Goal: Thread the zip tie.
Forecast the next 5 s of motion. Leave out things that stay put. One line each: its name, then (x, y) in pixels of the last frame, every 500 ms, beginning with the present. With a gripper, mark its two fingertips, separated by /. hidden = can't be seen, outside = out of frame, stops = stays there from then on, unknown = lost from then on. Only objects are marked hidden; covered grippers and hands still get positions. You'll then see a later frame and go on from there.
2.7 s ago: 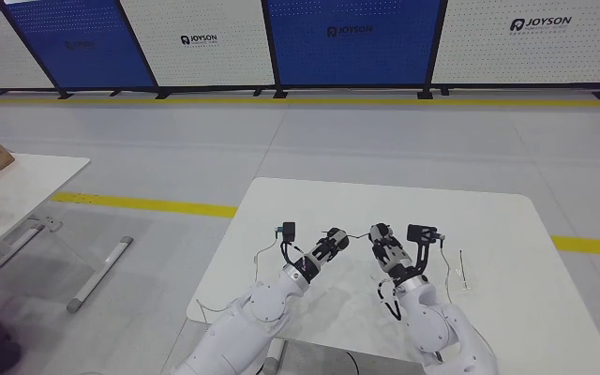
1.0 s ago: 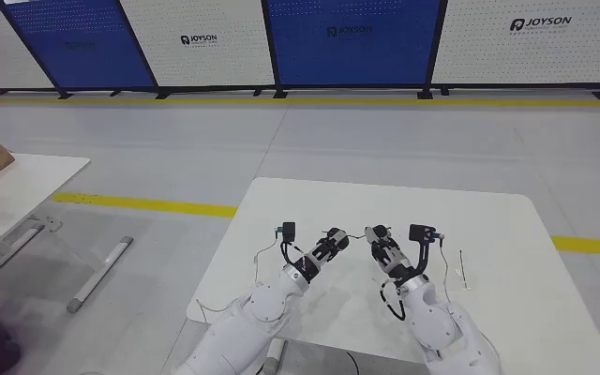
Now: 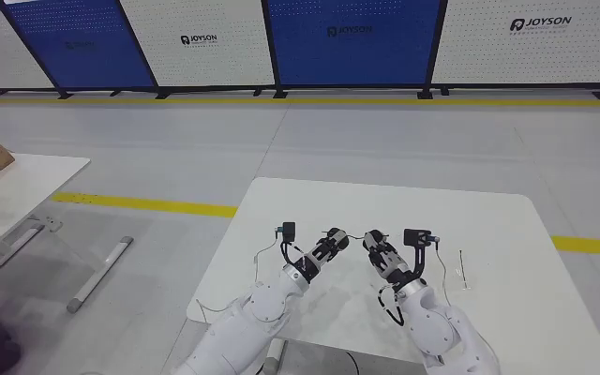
robot's left gripper: (345, 230)/(345, 230) (342, 235)/(347, 226) (350, 235)/(351, 234) (348, 237)/(354, 231) (353, 235)/(354, 235) (353, 236)/(353, 236) (354, 236)/(354, 236) (354, 237)/(354, 237) (352, 234)/(352, 234) (351, 233)/(351, 232) (356, 235)/(356, 235)
robot's right gripper: (364, 233)/(365, 233) (366, 233)/(366, 233) (367, 233)/(367, 233) (366, 233)/(366, 233) (364, 233)/(365, 233) (363, 233)/(363, 233) (363, 233)/(363, 233) (365, 232)/(365, 232) (356, 238)/(387, 235) (365, 231)/(377, 230) (365, 232)/(365, 232)

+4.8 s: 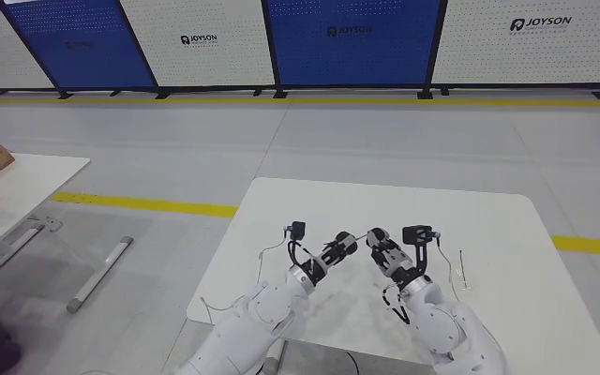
black zip tie: (342, 242) (345, 238) (348, 233) (349, 233) stops
black zip tie: (368, 234) (373, 232) (377, 231) stops
robot's right gripper: (367, 232)/(367, 232) (367, 232)/(367, 232) (376, 228)/(376, 228) (376, 228)/(376, 228) (382, 229)/(383, 229) stops

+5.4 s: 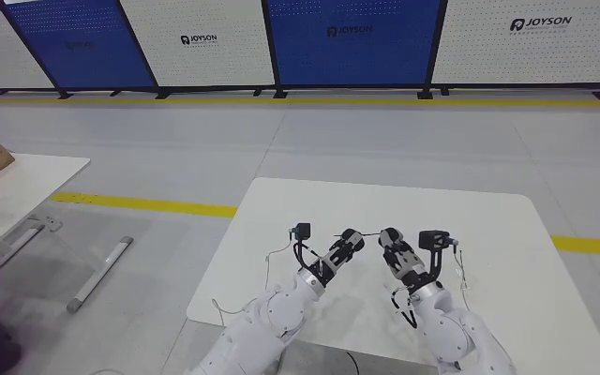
black zip tie: (352, 235) (354, 236) (351, 231) (349, 230) (352, 233) (356, 235) (358, 238) (360, 242) (362, 244) stops
robot's left gripper: (360, 231)/(361, 231) (365, 233)/(365, 233) (353, 222)/(353, 222) (357, 225)/(357, 225) (359, 227)/(359, 227) (363, 230)/(364, 230) (366, 234)/(366, 233) (368, 237)/(368, 237) (370, 241)/(370, 241) stops
robot's right gripper: (380, 231)/(380, 231) (377, 232)/(378, 232) (376, 240)/(404, 240) (378, 247)/(419, 246) (372, 250)/(413, 246) (372, 245)/(401, 242) (371, 244)/(389, 241) (369, 245)/(384, 242) (374, 243)/(378, 243) (375, 246)/(375, 246) (372, 250)/(372, 250)

